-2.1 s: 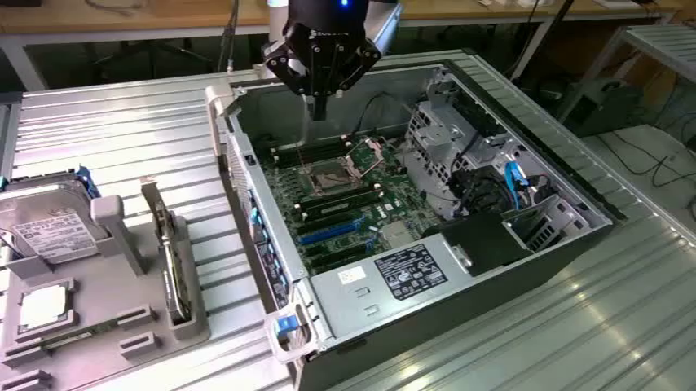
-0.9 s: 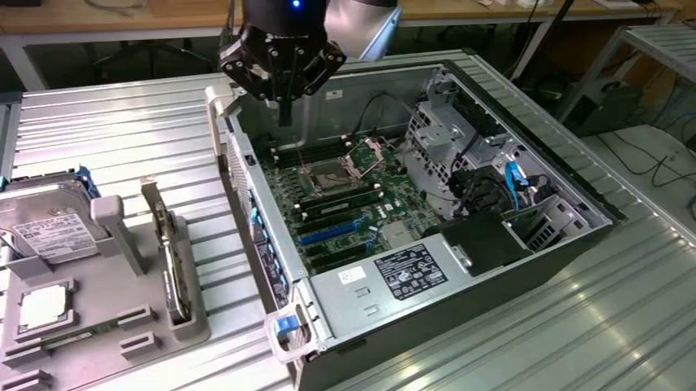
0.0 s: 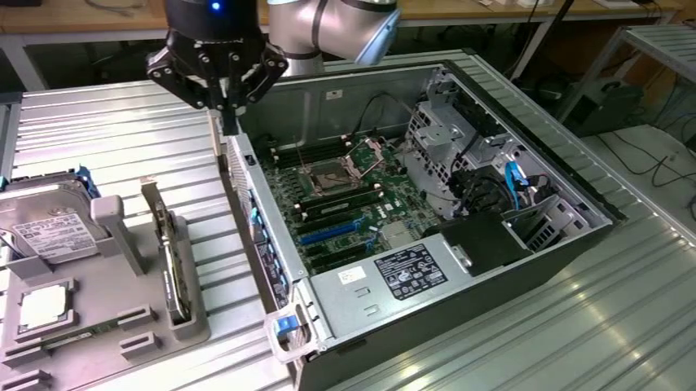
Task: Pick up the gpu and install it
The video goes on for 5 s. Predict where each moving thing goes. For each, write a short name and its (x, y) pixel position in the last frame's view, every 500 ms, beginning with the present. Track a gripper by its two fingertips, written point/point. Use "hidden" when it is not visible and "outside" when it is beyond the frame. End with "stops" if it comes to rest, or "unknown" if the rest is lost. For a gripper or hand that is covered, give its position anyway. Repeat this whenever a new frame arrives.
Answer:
gripper: (232, 129)/(232, 129) (206, 134)/(206, 134) (178, 139)/(177, 139) (152, 143)/(151, 144) (135, 147)/(134, 147) (135, 147)/(134, 147) (135, 146)/(134, 147) (149, 144)/(118, 149) (159, 142)/(105, 149) (167, 153)/(98, 165) (172, 176)/(102, 190)

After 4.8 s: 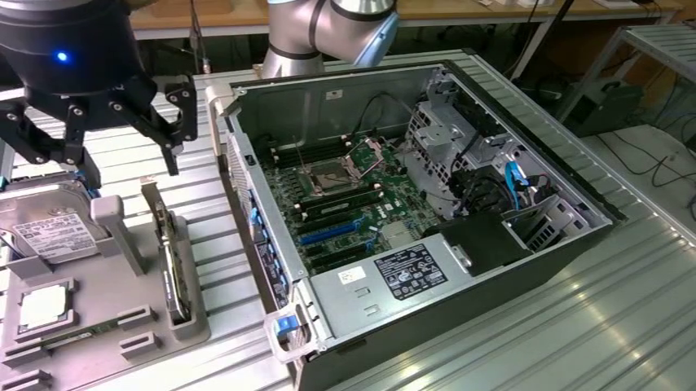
gripper: (171, 170)/(101, 183) (173, 183)/(105, 197) (175, 190)/(109, 207) (178, 201)/(112, 219) (182, 213)/(117, 231) (184, 219)/(120, 237) (185, 222)/(123, 240) (186, 227)/(126, 244) (189, 234)/(129, 252) (190, 238)/(131, 256) (192, 243)/(134, 261)

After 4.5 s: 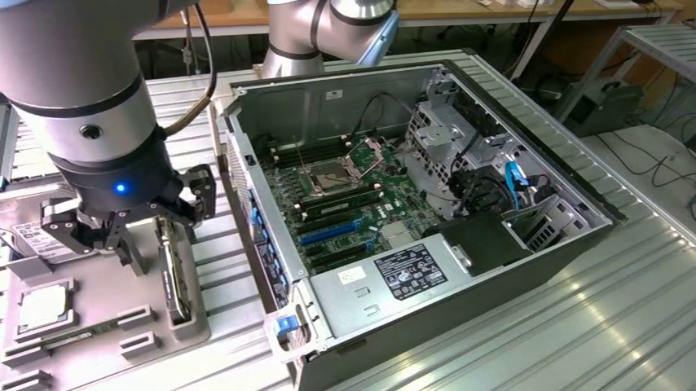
gripper: (190, 238)/(131, 256) (192, 243)/(134, 261) (193, 248)/(136, 266) (191, 250)/(134, 267) (190, 242)/(135, 259) (191, 247)/(137, 264) (195, 258)/(141, 276) (198, 262)/(145, 279) (199, 265)/(147, 282) (198, 266)/(148, 281) (191, 270)/(161, 279)

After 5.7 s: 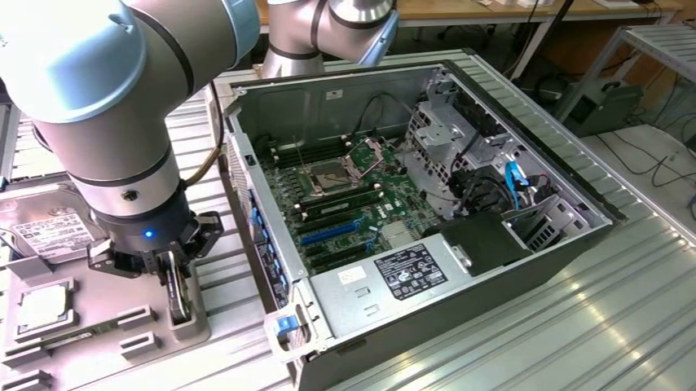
graphics card: (172, 262) (172, 262) (172, 262) (172, 262) (172, 261) (172, 261) (168, 253) (164, 244) (159, 232) (153, 222) (147, 207)
gripper: (185, 272)/(168, 277) (185, 272)/(168, 277) (185, 272)/(169, 277) (185, 272)/(169, 277) (185, 272)/(169, 277) (184, 270)/(168, 275) (180, 262)/(164, 267) (177, 254)/(160, 259) (172, 242)/(154, 247) (167, 231)/(149, 236) (161, 216)/(141, 221)

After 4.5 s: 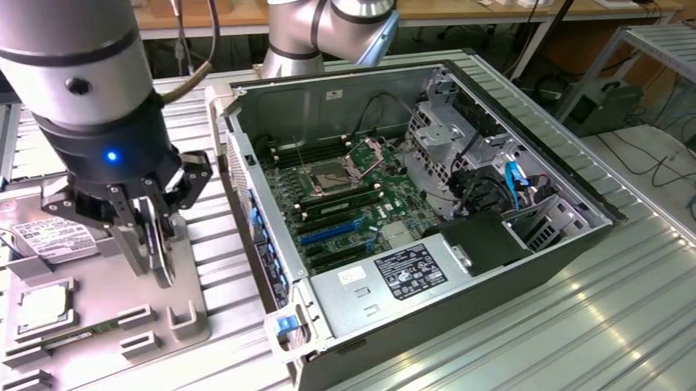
graphics card: (153, 222) (147, 207) (139, 193) (131, 177) (123, 161) (114, 144) (104, 124) (109, 122) (123, 119) (152, 114) (181, 110)
gripper: (167, 231)/(149, 236) (161, 216)/(141, 221) (155, 200)/(133, 205) (147, 182)/(125, 187) (138, 160)/(114, 165) (130, 140)/(104, 145) (121, 119)/(93, 123) (122, 118)/(94, 122) (140, 115)/(113, 120) (165, 112)/(139, 116) (188, 109)/(164, 113)

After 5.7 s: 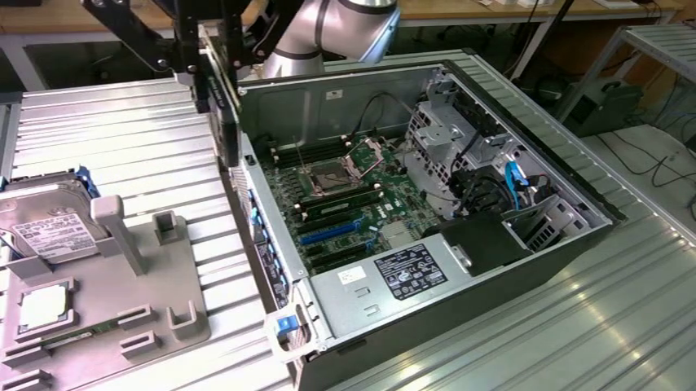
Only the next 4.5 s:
graphics card: (221, 103) (242, 101) (263, 98) (280, 97) (295, 95) (311, 94) (325, 92) (334, 91) (343, 90) (353, 89)
gripper: (227, 103)/(204, 107) (247, 101)/(225, 104) (272, 97)/(251, 100) (293, 94)/(273, 97) (306, 93)/(287, 96) (315, 91)/(296, 94) (326, 90)/(307, 93) (333, 89)/(315, 92) (340, 88)/(322, 91) (349, 87)/(332, 90)

